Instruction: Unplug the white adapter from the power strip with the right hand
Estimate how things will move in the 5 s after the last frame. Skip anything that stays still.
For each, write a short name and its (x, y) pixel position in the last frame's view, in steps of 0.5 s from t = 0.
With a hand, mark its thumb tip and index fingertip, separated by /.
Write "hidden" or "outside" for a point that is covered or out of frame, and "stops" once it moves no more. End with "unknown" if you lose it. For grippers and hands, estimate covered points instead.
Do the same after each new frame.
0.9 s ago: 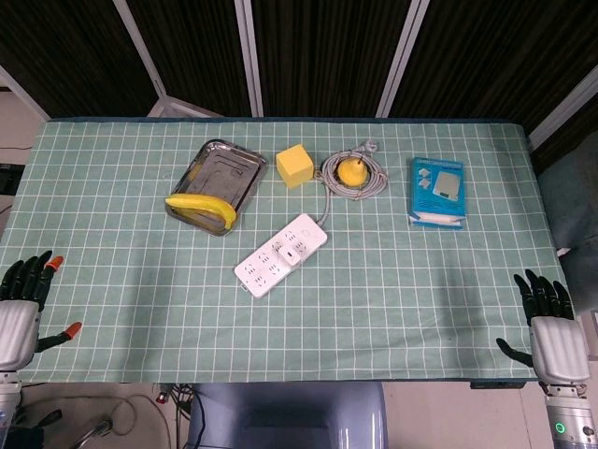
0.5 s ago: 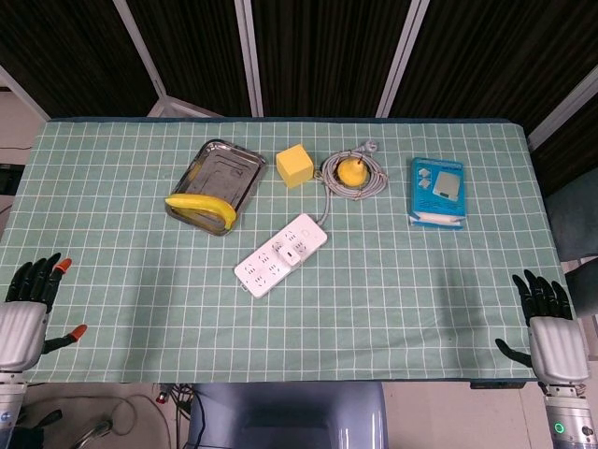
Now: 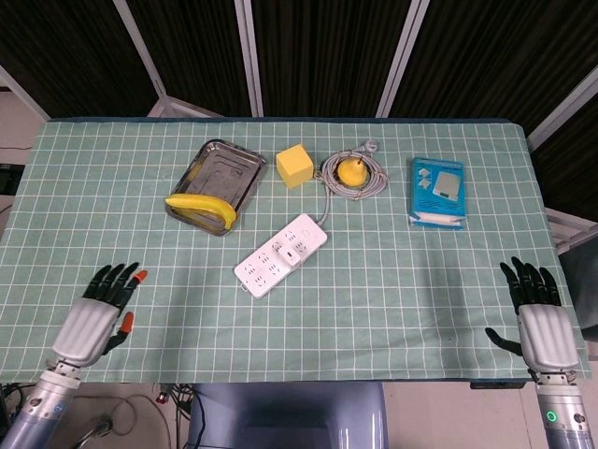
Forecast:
left robot hand: (130, 313)/(146, 271) (218, 312)/(245, 281) (242, 309)/(268, 280) (251, 309)/(277, 282) stops
right robot hand: (487, 329)/(502, 264) (453, 296)/(452, 227) (423, 276)/(414, 209) (383, 257)/(362, 194) (341, 250)/(312, 203) (319, 267)/(284, 229) (312, 278)/(278, 241) (307, 277)/(278, 240) (302, 276)/(278, 240) (299, 269)/(279, 239) (296, 267)/(278, 240)

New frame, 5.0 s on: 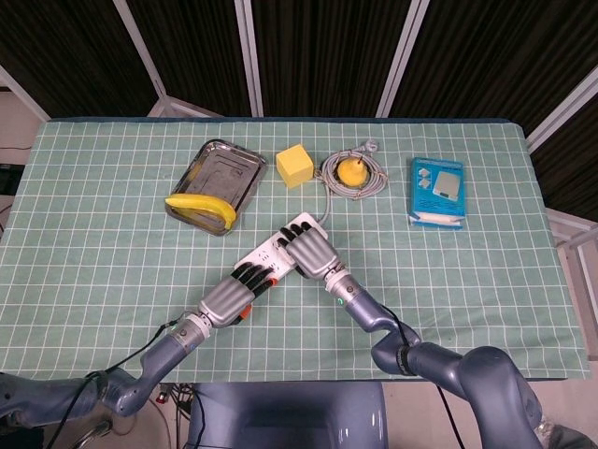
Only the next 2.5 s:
white adapter: (290, 254) (289, 254) (289, 251) (292, 245) (324, 240) (358, 264)
left robot hand: (250, 305)/(277, 281) (251, 305)/(276, 281) (250, 307)/(275, 282) (250, 308)/(275, 282) (248, 273)/(267, 231) (195, 269)/(203, 218)
right robot hand: (296, 267)/(278, 240) (296, 266)/(278, 242) (295, 262)/(279, 236) (296, 254)/(280, 226) (328, 250)/(316, 220) (365, 275)/(351, 233)

